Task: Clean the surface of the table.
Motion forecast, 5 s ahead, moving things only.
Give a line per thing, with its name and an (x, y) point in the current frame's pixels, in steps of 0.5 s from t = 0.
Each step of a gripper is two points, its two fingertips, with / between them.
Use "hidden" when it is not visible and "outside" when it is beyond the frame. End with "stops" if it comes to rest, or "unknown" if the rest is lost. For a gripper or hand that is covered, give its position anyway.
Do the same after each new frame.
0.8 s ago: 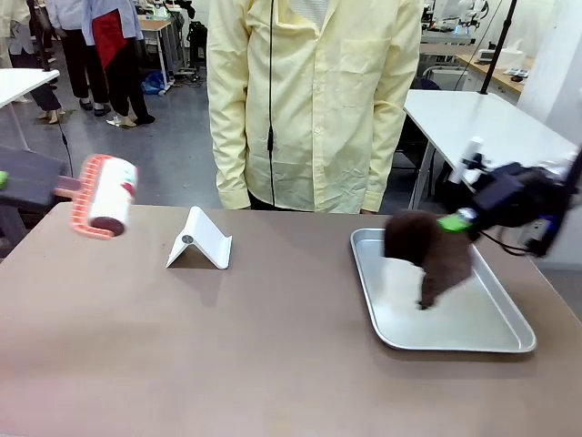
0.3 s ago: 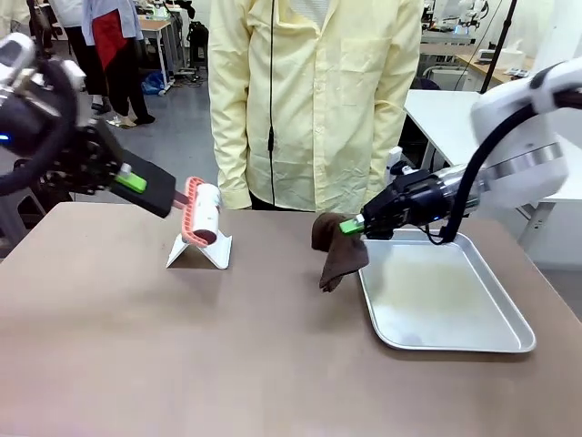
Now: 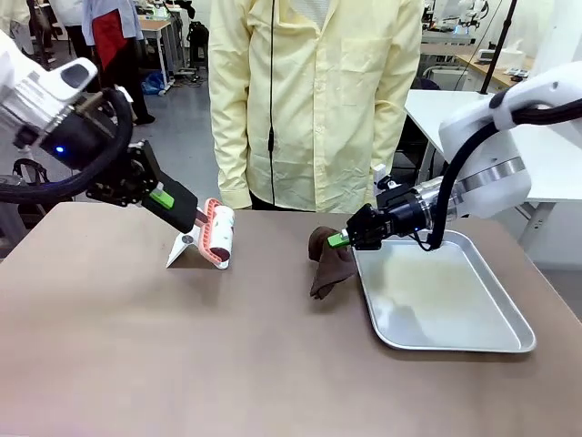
lint roller with black handle: (192, 217) (198, 223) (205, 222) (210, 220) (210, 226) (209, 228) (209, 229) (208, 230) stops
brown cloth: (331, 260) (328, 266) (324, 271) (323, 275) stops
robot's left gripper: (171, 205)/(164, 210) (181, 215)/(174, 220) (184, 214)/(177, 218) (197, 202)/(189, 206) (201, 209)/(193, 212) (199, 211)/(191, 214) (200, 216)/(192, 218) (210, 207)/(177, 220) (208, 203)/(177, 215) (204, 193)/(163, 208) (177, 188)/(138, 208)
robot's right gripper: (330, 245)/(330, 243) (325, 254)/(324, 252) (324, 256)/(323, 254) (320, 267)/(318, 266) (327, 267)/(325, 265) (327, 268)/(325, 266) (326, 269)/(324, 267) (332, 272)/(321, 263) (335, 274)/(318, 261) (339, 275)/(316, 257) (341, 261)/(325, 238)

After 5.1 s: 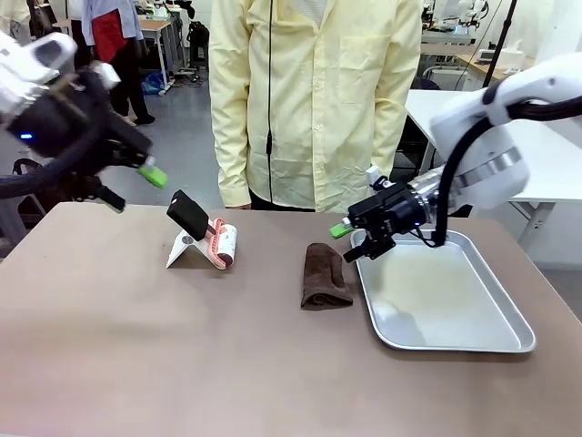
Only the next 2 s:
robot's left gripper: (164, 186)/(128, 209) (55, 151)/(62, 196) (31, 183)/(46, 219) (60, 198)/(69, 228) (52, 197)/(62, 227)
robot's right gripper: (344, 260)/(332, 235) (387, 258)/(401, 223) (424, 252)/(446, 217) (430, 246)/(451, 211) (430, 248)/(451, 212)

